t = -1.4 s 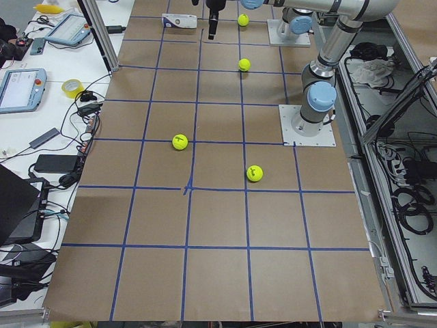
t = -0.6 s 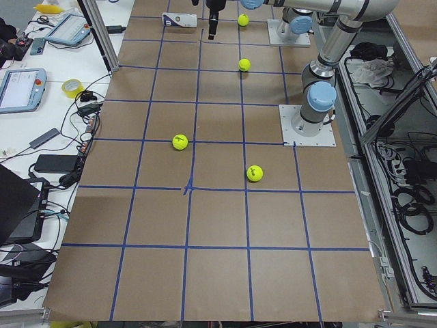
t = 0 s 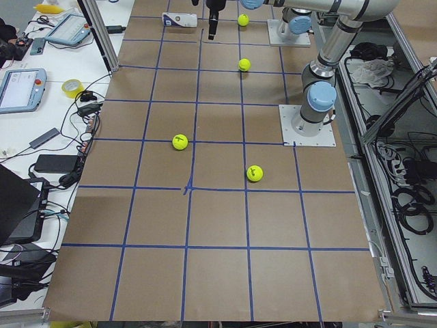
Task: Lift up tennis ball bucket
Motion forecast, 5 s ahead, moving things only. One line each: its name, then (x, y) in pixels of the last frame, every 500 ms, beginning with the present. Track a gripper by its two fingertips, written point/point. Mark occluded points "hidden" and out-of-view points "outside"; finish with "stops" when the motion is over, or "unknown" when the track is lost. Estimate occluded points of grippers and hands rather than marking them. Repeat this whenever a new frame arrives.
white tennis ball can: (180, 20) (180, 20) (180, 20) (180, 20) (180, 20) (181, 20) (181, 20) (179, 20) (176, 19) (178, 32) (182, 48)
left gripper: outside outside outside (169, 8)/(170, 3) (167, 16)/(168, 10) (165, 22)/(167, 16) (166, 25)/(167, 18) (165, 25)/(165, 18) (165, 25)/(163, 18) (167, 37)/(174, 36) (171, 50)/(186, 54)

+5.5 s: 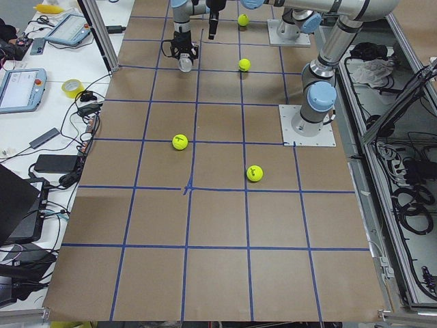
white tennis ball can: (186, 59) (189, 68) (190, 72) (190, 72) hidden hidden hidden hidden hidden (171, 58) (171, 61)
left gripper: (178, 62)/(193, 63) (180, 69)/(197, 69) (175, 60)/(192, 60) (170, 50)/(187, 51) outside outside outside outside outside outside outside
right gripper: (211, 39)/(212, 35) (211, 39)/(212, 35) (206, 48)/(207, 43) (199, 62)/(200, 57) (192, 75)/(193, 69) (186, 88)/(187, 82) (185, 85)/(186, 79) (183, 77)/(184, 73) (178, 63)/(178, 60) (172, 49)/(172, 46) (171, 49)/(171, 45)

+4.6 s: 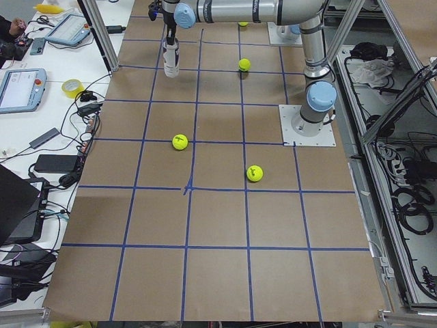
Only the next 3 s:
white tennis ball can: (171, 58) (171, 62) (171, 67) stops
right gripper: (171, 46)/(171, 42) (172, 50)/(172, 46) (172, 54)/(172, 50) (180, 51)/(180, 47) (195, 41)/(195, 36) (204, 39)/(204, 35) (206, 44)/(206, 39)

